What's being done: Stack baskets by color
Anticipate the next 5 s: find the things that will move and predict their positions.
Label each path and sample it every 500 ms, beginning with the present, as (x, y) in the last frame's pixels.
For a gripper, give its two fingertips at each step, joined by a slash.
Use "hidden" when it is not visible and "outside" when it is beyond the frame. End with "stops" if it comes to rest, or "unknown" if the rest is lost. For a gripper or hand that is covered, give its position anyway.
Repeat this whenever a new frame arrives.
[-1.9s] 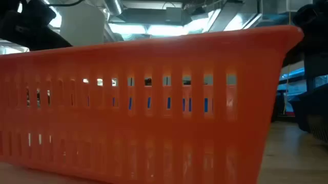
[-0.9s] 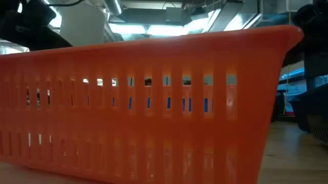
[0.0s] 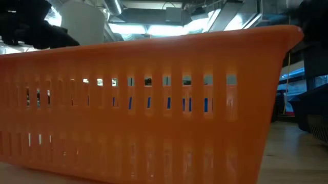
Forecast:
robot's left gripper: (79, 44)/(79, 44) (80, 29)/(80, 29) (80, 29)/(80, 29) (83, 29)/(83, 29) (112, 33)/(112, 33) (117, 34)/(117, 34) (81, 48)/(78, 40) (22, 72)/(17, 67) (17, 88)/(11, 87) (10, 100)/(4, 101) (4, 76)/(3, 76)
robot's right gripper: (281, 4)/(270, 16) (270, 11)/(267, 20) (277, 40)/(275, 49) (288, 55)/(284, 64) (286, 53)/(282, 62) (286, 53)/(282, 62) (285, 53)/(281, 62) (280, 54)/(276, 63) stops

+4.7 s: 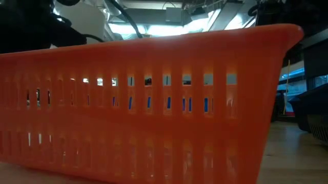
small orange basket: hidden hidden hidden (172, 57) (171, 88) hidden hidden hidden hidden hidden hidden
dark blue basket: (314, 113) (314, 113) (314, 113) (314, 113) (314, 113) (314, 113) (314, 113) (314, 113) (312, 111) (302, 100) hidden
robot's left gripper: (6, 100)/(5, 100) (25, 32)/(25, 32) (151, 12)/(151, 12) (169, 43)/(169, 43) (170, 77)/(170, 77) (171, 83)/(171, 82) (152, 53)/(153, 51) (112, 27)/(110, 25) (83, 23)/(83, 22) (78, 36)/(77, 35) (68, 40)/(65, 40)
robot's right gripper: (280, 54)/(276, 63) (280, 54)/(276, 62) (291, 49)/(285, 59) (304, 44)/(297, 55) (311, 42)/(302, 54) (315, 41)/(305, 53) (317, 68)/(314, 75) outside outside (327, 99)/(327, 100) (264, 35)/(265, 35)

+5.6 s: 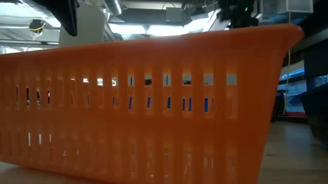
robot's left gripper: (77, 35)/(74, 35) (83, 33)/(81, 32) stops
robot's right gripper: (235, 46)/(235, 46) (233, 65)/(233, 66) (232, 81)/(232, 81) (235, 85)/(235, 85) (234, 85)/(234, 85) (234, 85)/(234, 85) (236, 86)/(236, 86) (238, 89)/(238, 89) (236, 90)/(236, 90) stops

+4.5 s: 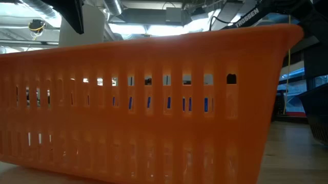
robot's left gripper: (84, 33)/(82, 32) (84, 33)/(82, 32) (84, 33)/(82, 32) (83, 33)/(81, 32) (83, 33)/(81, 32) (84, 33)/(82, 32) (86, 32)/(84, 30) (86, 32)/(84, 30) (72, 46)/(68, 45) (70, 31)/(67, 29) (70, 32)/(67, 30)
robot's right gripper: (235, 91)/(234, 91) (235, 91)/(234, 91) (235, 91)/(235, 91) (235, 90)/(234, 92) (228, 87)/(228, 88) (216, 78)/(215, 80) (195, 70)/(194, 73) (176, 81)/(174, 82) (170, 86)/(169, 87) (163, 81)/(161, 82) (158, 80)/(156, 80)

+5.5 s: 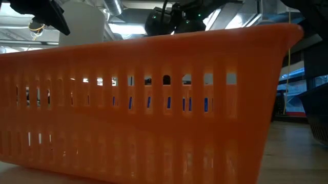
small orange basket: hidden hidden hidden (155, 80) (184, 81) (187, 87) (190, 93) hidden hidden hidden hidden
robot's right gripper: (160, 91)/(155, 92) (162, 107)/(160, 106) (157, 98)/(157, 98) (171, 74)/(171, 74) (195, 69)/(195, 69) (200, 79)/(200, 79) (200, 88)/(200, 88) (201, 97)/(201, 97) stops

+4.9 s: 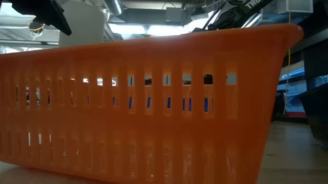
robot's left gripper: (72, 32)/(68, 30) (69, 33)/(66, 30) (68, 33)/(65, 31) (68, 33)/(65, 31) (68, 33)/(65, 31) (68, 33)/(65, 30) (75, 25)/(73, 22) (82, 21)/(80, 18) (92, 44)/(92, 42) (121, 57)/(119, 57) (130, 76)/(133, 75)
robot's right gripper: (201, 97)/(201, 97) (201, 97)/(201, 97) (198, 95)/(198, 95) (198, 96)/(198, 95) (202, 85)/(202, 84) (235, 66)/(232, 70) (281, 98)/(276, 100) (196, 95)/(197, 95) (247, 85)/(245, 82) (266, 71)/(267, 73) (260, 71)/(261, 75)

